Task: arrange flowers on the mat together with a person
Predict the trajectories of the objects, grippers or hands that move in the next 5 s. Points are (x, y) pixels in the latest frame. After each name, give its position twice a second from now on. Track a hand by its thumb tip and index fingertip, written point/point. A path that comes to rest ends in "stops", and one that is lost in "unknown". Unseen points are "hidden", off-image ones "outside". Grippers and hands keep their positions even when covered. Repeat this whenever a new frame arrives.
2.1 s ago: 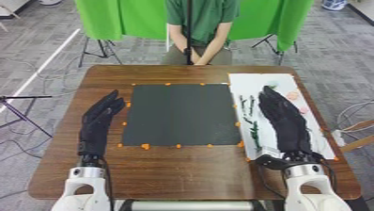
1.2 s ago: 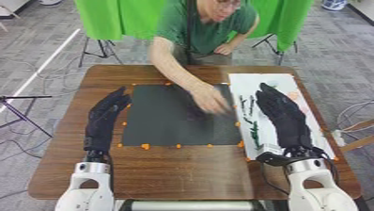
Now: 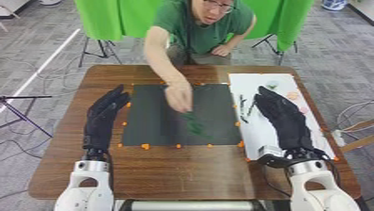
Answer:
green leafy stem: (195, 125) (174, 128) (152, 131) (143, 130) stops
left robot hand: (128, 96)/(122, 86) (127, 97)/(121, 87) (126, 99)/(120, 88) (123, 100)/(117, 90) (123, 100)/(117, 90) (123, 101)/(116, 90) stops
right robot hand: (255, 100)/(259, 87) (256, 100)/(260, 88) (257, 100)/(261, 89) (257, 101)/(261, 90) (256, 101)/(260, 90) (266, 98)/(270, 87) (317, 83)/(322, 70) (327, 112)/(338, 103) (314, 132)/(329, 124) (308, 137)/(321, 131) (312, 132)/(322, 128)
human hand on the left: (190, 110)/(185, 113) (172, 113)/(166, 116) (154, 116)/(147, 120) (148, 117)/(140, 119) (150, 107)/(137, 110) (145, 68)/(137, 74) (177, 53)/(170, 58) (184, 50)/(178, 56) stops
human hand on the right: (216, 48)/(212, 52) (216, 48)/(212, 52) (217, 48)/(212, 52) (217, 48)/(212, 52) (217, 48)/(212, 52) (216, 48)/(213, 52) (213, 49)/(219, 54) (214, 52)/(223, 57) stops

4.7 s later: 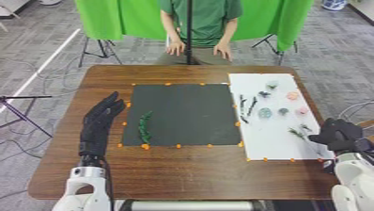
branching sprig with buds: (306, 139) (312, 129) (297, 106) (237, 97) (189, 111) (178, 123) (174, 125) (174, 130) (174, 134) stops
right robot hand: (308, 138)/(320, 134) (315, 128)/(323, 125) (300, 103)/(307, 101) (240, 94)/(247, 93) (191, 110)/(198, 107) (178, 121)/(186, 118) (175, 123)/(182, 120) (175, 120)/(184, 115) (175, 117)/(186, 110) (231, 70)/(227, 56) (258, 90)/(264, 77)
human hand on the left: (184, 50)/(178, 56) (184, 50)/(178, 56) (184, 50)/(178, 56) (184, 50)/(178, 56) (184, 50)/(178, 56) (184, 50)/(178, 56) (184, 50)/(178, 56) (184, 50)/(178, 56) (184, 50)/(178, 56) (181, 47)/(176, 53) (171, 66)/(168, 72)

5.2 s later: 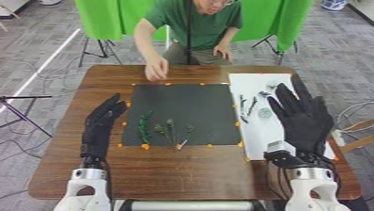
dark forked stem: (247, 109) (247, 109) (247, 101) (208, 129) stops
left robot hand: (126, 104)/(119, 94) (127, 105)/(121, 94) (127, 105)/(120, 94) (133, 101)/(128, 91) (136, 96)/(131, 86) (135, 97)/(130, 87) (134, 99)/(129, 88) (134, 100)/(129, 89) (135, 101)/(130, 90) (135, 102)/(130, 91) (132, 102)/(127, 92)
right robot hand: (269, 98)/(279, 86) (265, 101)/(272, 88) (265, 107)/(271, 94) (262, 112)/(266, 101) (260, 113)/(264, 103) (264, 108)/(267, 95) (268, 102)/(271, 86) (267, 102)/(271, 91) (261, 109)/(266, 100) (260, 115)/(264, 105) (261, 117)/(264, 108)
human hand on the left: (167, 74)/(164, 79) (241, 103)/(248, 100) (236, 96)/(240, 94) (205, 116)/(203, 120) (209, 118)/(203, 124) (197, 80)/(192, 85) (186, 45)/(183, 50) stops
human hand on the right: (214, 53)/(224, 58) (214, 55)/(224, 60) (214, 55)/(224, 60) (214, 55)/(224, 60) (214, 55)/(224, 60) (214, 54)/(223, 59) (213, 53)/(221, 58) (218, 33)/(224, 35) (224, 2)/(226, 0) (223, 2)/(226, 0) outside

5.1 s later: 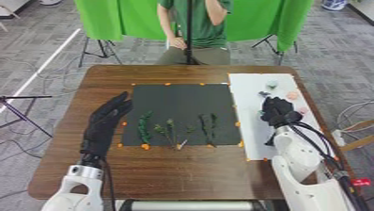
light blue flower: (265, 113) (235, 68) (144, 86) (130, 111) (128, 122) (130, 126) stops
left robot hand: (131, 103)/(127, 92) (105, 104)/(99, 95) (83, 108)/(75, 99) (88, 108)/(79, 100) (91, 109)/(82, 100) (92, 109)/(84, 100) (96, 108)/(88, 98) (113, 100)/(105, 90) (125, 95)/(118, 85) (134, 94)/(129, 84) (137, 93)/(130, 83)
right robot hand: (261, 118)/(264, 109) (235, 73)/(237, 63) (147, 88)/(142, 80) (133, 114)/(128, 106) (132, 123)/(125, 115) (133, 125)/(126, 116) (145, 107)/(139, 94) (203, 49)/(193, 35) (242, 78)/(237, 61) (255, 106)/(261, 90) (256, 105)/(263, 88)
human hand on the left: (186, 45)/(183, 50) (186, 45)/(183, 50) (186, 45)/(183, 50) (186, 45)/(183, 50) (186, 45)/(183, 50) (186, 45)/(183, 50) (183, 45)/(180, 50) (171, 44)/(168, 50) (192, 68)/(192, 70) (254, 110)/(259, 104) (273, 111)/(280, 109)
human hand on the right: outside outside outside (195, 1)/(191, 0) (207, 2)/(206, 0) (228, 4)/(231, 0) (237, 49)/(242, 52) (221, 53)/(224, 58) (222, 56)/(225, 61) stops

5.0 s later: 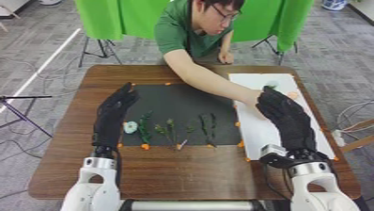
grey-purple flower: hidden (238, 101) (200, 105) (162, 108) (147, 109) stops
pink flower: (302, 111) (302, 111) (302, 111) (302, 111) (302, 111) (302, 111) (302, 111) (302, 111) (299, 107) (274, 96) (197, 99)
left robot hand: (137, 93)/(130, 83) (138, 96)/(131, 86) (136, 98)/(129, 87) (134, 99)/(126, 88) (130, 100)/(123, 89) (125, 102)/(117, 91) (119, 104)/(109, 93) (112, 106)/(100, 95) (110, 107)/(99, 97) (106, 109)/(96, 99) (104, 109)/(95, 100)
right robot hand: (256, 105)/(263, 88) (254, 106)/(261, 90) (254, 105)/(260, 91) (255, 105)/(260, 92) (265, 98)/(269, 85) (303, 80)/(308, 66) (308, 101)/(317, 90) (299, 112)/(306, 102) (295, 109)/(299, 101) (271, 95)/(275, 89) (196, 99)/(195, 92)
human hand on the left: (273, 111)/(280, 109) (237, 104)/(240, 98) (211, 78)/(212, 77) (185, 52)/(184, 55) (186, 45)/(183, 49) stops
human hand on the right: (220, 57)/(223, 63) (220, 57)/(223, 63) (218, 57)/(221, 62) (215, 56)/(218, 61) (194, 59)/(196, 64) (194, 62)/(195, 66) stops

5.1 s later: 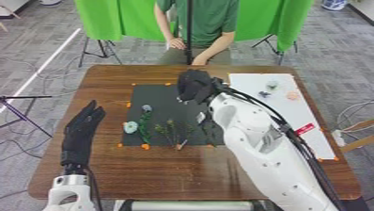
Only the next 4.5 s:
pink flower: (182, 100) (162, 118) (160, 120) (161, 121) stops
left robot hand: (103, 110)/(95, 100) (103, 110)/(95, 101) (102, 110)/(94, 101) (102, 110)/(94, 101) (102, 110)/(94, 101) (104, 109)/(96, 100) (110, 108)/(102, 98) (120, 103)/(114, 93) (125, 99)/(119, 89) (122, 98)/(116, 89)
right robot hand: (181, 100)/(179, 93) (162, 118)/(159, 111) (161, 121)/(156, 114) (162, 121)/(156, 112) (163, 114)/(157, 101) (184, 83)/(182, 64) (270, 59)/(271, 40) (264, 100)/(268, 88) (262, 101)/(266, 89) (261, 103)/(263, 91)
human hand on the left: (185, 45)/(182, 49) (185, 45)/(182, 49) (185, 45)/(182, 49) (185, 45)/(182, 49) (185, 45)/(182, 49) (185, 44)/(182, 49) (181, 45)/(178, 50) (173, 60)/(171, 63) (234, 88)/(239, 84) (258, 95)/(263, 88)

